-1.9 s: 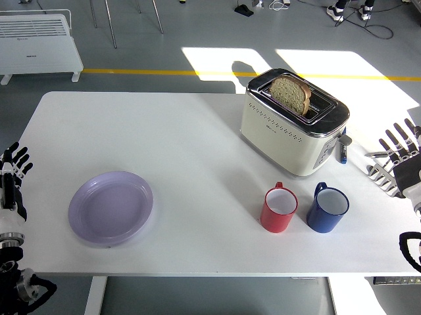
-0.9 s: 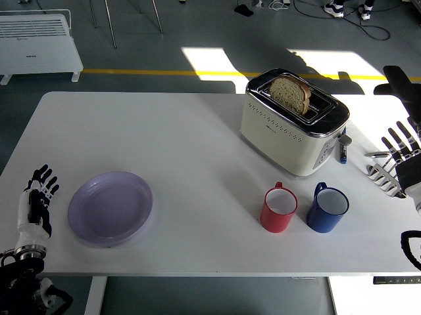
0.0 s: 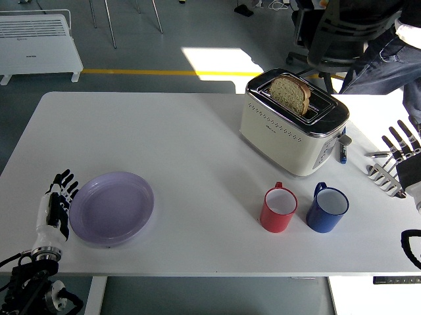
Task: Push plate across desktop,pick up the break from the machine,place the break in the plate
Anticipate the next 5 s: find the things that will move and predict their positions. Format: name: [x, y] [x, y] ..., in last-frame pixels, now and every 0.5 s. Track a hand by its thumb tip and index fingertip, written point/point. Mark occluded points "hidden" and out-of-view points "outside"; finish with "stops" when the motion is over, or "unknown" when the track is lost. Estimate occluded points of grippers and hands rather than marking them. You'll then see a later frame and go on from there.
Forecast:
purple plate: [112, 208] [118, 209] [128, 211] [136, 213] [146, 215] [155, 218] [162, 221] [170, 224] [178, 225] [184, 225] [189, 226]
left robot hand: [59, 175]/[68, 171] [66, 179]/[76, 174] [78, 182]/[88, 178] [85, 179]/[96, 175] [93, 179]/[105, 174] [101, 181]/[115, 177] [108, 182]/[122, 178] [116, 182]/[131, 178] [126, 179]/[141, 176] [132, 175]/[147, 173] [138, 173]/[154, 171]

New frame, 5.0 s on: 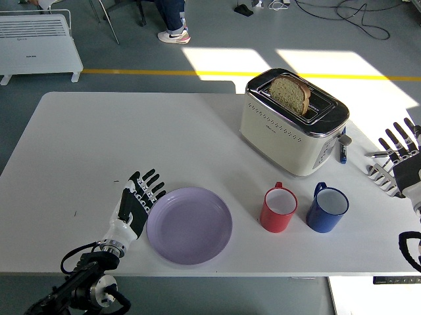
purple plate: [189, 226] [194, 226] [198, 227] [202, 229] stops
left robot hand: [138, 173]/[154, 171] [143, 171]/[160, 169] [148, 171]/[165, 169] [153, 170]/[170, 169] [156, 168]/[173, 167] [138, 157]/[156, 155] [75, 136]/[95, 132] [53, 137]/[73, 133] [51, 140]/[72, 136] [54, 136]/[75, 132] [53, 132]/[76, 128]
right robot hand: [416, 127]/[405, 119] [417, 125]/[406, 117] [417, 125]/[406, 118] [416, 128]/[405, 120] [416, 128]/[404, 120] [411, 116]/[401, 108] [378, 71]/[378, 62] [326, 78]/[331, 53] [299, 85]/[303, 55] [287, 85]/[291, 57] [285, 84]/[291, 61]

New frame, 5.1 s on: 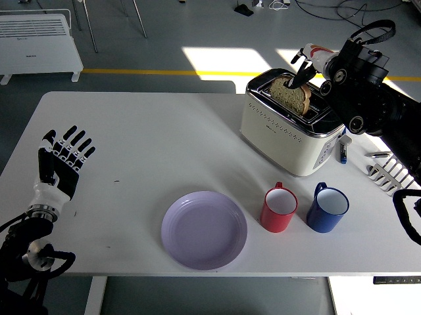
slice of bread: [289, 102] [289, 102] [289, 102] [289, 102] [289, 100] [288, 88] [276, 64] [252, 38] [219, 84] [221, 162] [214, 209]
left robot hand: [53, 131]/[76, 127] [56, 130]/[79, 126] [55, 131]/[78, 127] [57, 134]/[79, 130] [58, 133]/[80, 129] [56, 133]/[78, 129] [55, 135]/[77, 131] [55, 138]/[77, 135] [53, 141]/[75, 137] stops
right robot hand: [285, 84]/[291, 62] [290, 85]/[297, 64] [287, 93]/[295, 76] [289, 94]/[297, 79] [291, 91]/[297, 77] [290, 76]/[295, 62] [269, 53]/[274, 35] [250, 21]/[255, 4] [220, 64]/[226, 47] [220, 140]/[224, 125] [211, 186]/[214, 173]

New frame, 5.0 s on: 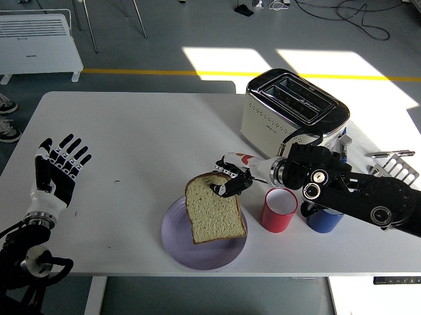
slice of bread: [214, 209] [209, 222] [210, 224] [209, 227] stops
left robot hand: [51, 140]/[72, 136] [47, 138]/[70, 135] [47, 140]/[70, 136] [49, 144]/[70, 139] [47, 141]/[69, 136] [44, 139]/[66, 135] [36, 132]/[60, 127] [33, 135]/[56, 129] stops
right robot hand: [211, 186]/[214, 173] [205, 200]/[208, 185] [209, 203]/[210, 187] [209, 200]/[201, 180] [190, 152]/[183, 119] [276, 28]/[270, 13] [400, 52]/[407, 40] [403, 104]/[410, 94] [411, 140]/[418, 130] [414, 146]/[420, 137] [418, 148]/[420, 139]

